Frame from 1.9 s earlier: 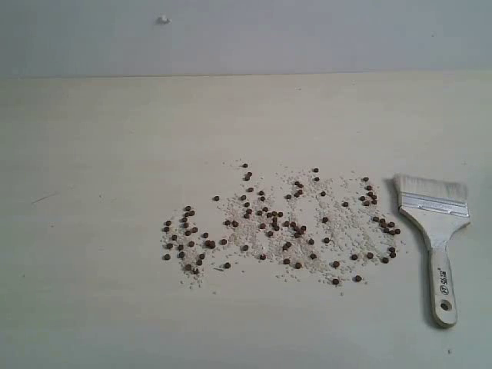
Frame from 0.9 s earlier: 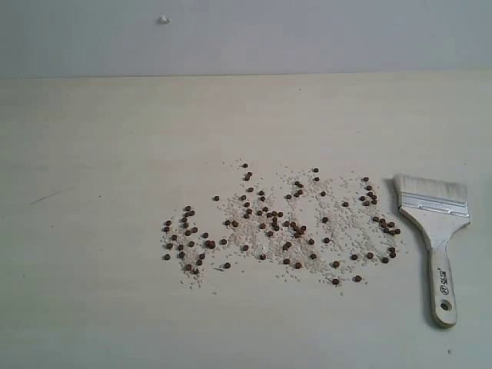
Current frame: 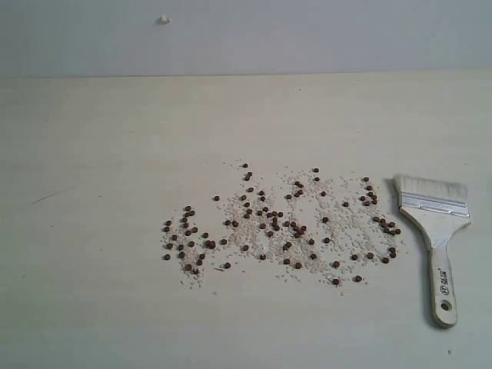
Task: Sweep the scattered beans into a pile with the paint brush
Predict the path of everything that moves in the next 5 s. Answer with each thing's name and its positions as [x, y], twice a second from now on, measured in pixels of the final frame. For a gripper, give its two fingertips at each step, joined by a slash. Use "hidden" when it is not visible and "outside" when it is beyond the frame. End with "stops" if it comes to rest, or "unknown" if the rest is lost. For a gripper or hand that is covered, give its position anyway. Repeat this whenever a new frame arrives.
robot's right gripper: outside outside outside [477, 221]/outside [441, 202]/[471, 208] [441, 191]/[471, 197] [441, 191]/[471, 197] [450, 144]/[480, 151] [451, 169]/[480, 173] [444, 214]/[476, 218] [438, 240]/[472, 243]

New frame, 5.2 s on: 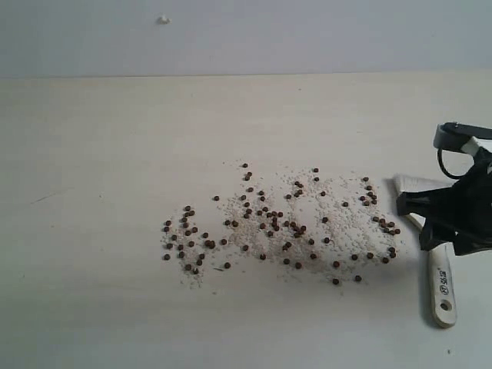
wooden-handled paint brush: [437, 240] [437, 240] [437, 240] [437, 240] [439, 241] [440, 241] [439, 241] [446, 216] [457, 195] [438, 179] [400, 167]
robot's right gripper: [421, 242]/[457, 247] [415, 235]/[458, 242] [415, 242]/[458, 250] [415, 244]/[457, 250] [424, 252]/[463, 255] [423, 245]/[457, 248] [425, 246]/[455, 246] [433, 222]/[463, 221] [459, 204]/[490, 201] [450, 201]/[481, 197] [411, 177]/[438, 175]

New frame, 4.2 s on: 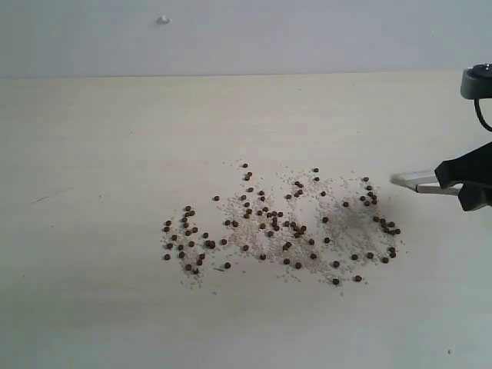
wooden-handled paint brush: [461, 187] [423, 174] [398, 169] [395, 174] [389, 173] [375, 145] [361, 118] [348, 105] [336, 101] [330, 104] [327, 109]
robot's left gripper: outside outside outside outside outside [81, 81]/[99, 108] [200, 88]/[213, 141] [249, 80]/[254, 133] [266, 88]/[268, 138] [270, 67]/[277, 119] [277, 76]/[283, 125]
robot's right gripper: [463, 201]/outside [436, 186]/[466, 183] [411, 177]/[437, 174] [411, 173]/[437, 167] [398, 187]/[423, 184] [382, 177]/[406, 176] [362, 124]/[383, 124] [338, 118]/[357, 119] [324, 108]/[342, 110] [322, 113]/[339, 116] [321, 115]/[338, 117]

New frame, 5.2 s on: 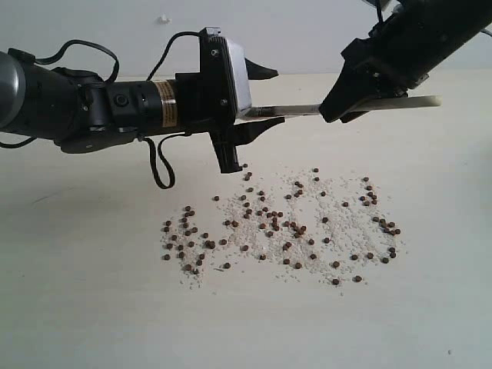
wooden-handled paint brush: [327, 109] [327, 109] [325, 107] [314, 99] [303, 90] [282, 86] [268, 89] [265, 87] [261, 87] [258, 89] [256, 89]
robot's left gripper: [278, 71]/[286, 117] [290, 92]/[295, 129] [290, 103]/[292, 117] [276, 115]/[279, 127] [278, 99]/[284, 110] [268, 130]/[273, 138] [268, 128]/[271, 136] [266, 128]/[270, 135] [266, 129]/[269, 136] [264, 132]/[269, 140] [264, 134]/[268, 141]
robot's right gripper: [321, 115]/[338, 117] [321, 115]/[337, 117] [321, 115]/[337, 117] [322, 73]/[343, 75] outside [487, 32]/[489, 32] [454, 14]/[455, 14] [384, 30]/[385, 30] [312, 11]/[312, 11] [268, 15]/[268, 15] [266, 18]/[266, 17]

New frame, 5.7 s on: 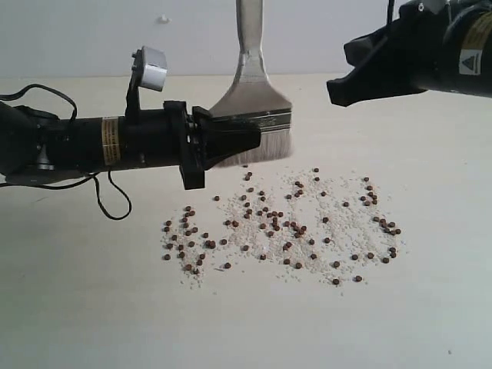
wooden-handled paint brush: [251, 87] [229, 86] [206, 85] [189, 85] [194, 89] [199, 92] [201, 94] [201, 94] [201, 94] [202, 96] [264, 84]
robot's left gripper: [261, 127]/[265, 134] [228, 128]/[231, 134] [212, 129]/[215, 135] [199, 130]/[201, 136] [199, 130]/[201, 136] [204, 140]/[206, 146] [208, 142]/[210, 149] [208, 142]/[210, 149] [208, 142]/[210, 149] [208, 143]/[210, 151] [195, 157]/[202, 172]
robot's right gripper: [345, 51]/[346, 51] [398, 9]/[399, 8] [384, 107]/[384, 107] [288, 5]/[288, 4] [255, 20]/[261, 15] [219, 43]/[229, 25] [194, 39]/[206, 22] [179, 39]/[191, 21] [177, 31]/[187, 20] [178, 27]/[181, 24] [233, 5]/[237, 4]

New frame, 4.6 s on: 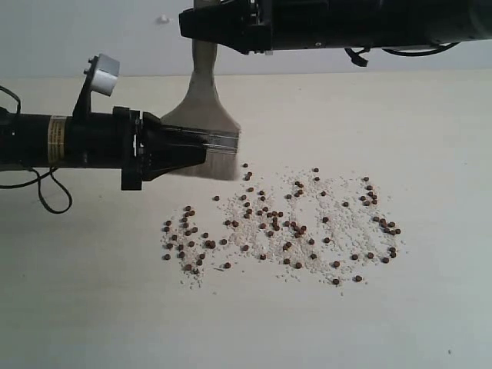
wooden-handled paint brush: [202, 96] [279, 81] [399, 95] [438, 113] [456, 131] [454, 144] hidden [411, 101] [291, 132] [181, 179] [218, 188]
robot's left gripper: [205, 138]/[210, 154] [196, 168]/[200, 175] [154, 153]/[154, 153] [17, 146]/[17, 146] outside outside stops
robot's right gripper: [179, 27]/[181, 24] [250, 2]/[254, 1] outside outside outside [485, 28]/outside outside outside [324, 60]/[331, 65] [193, 112]/[202, 115] [222, 136]/[232, 137]

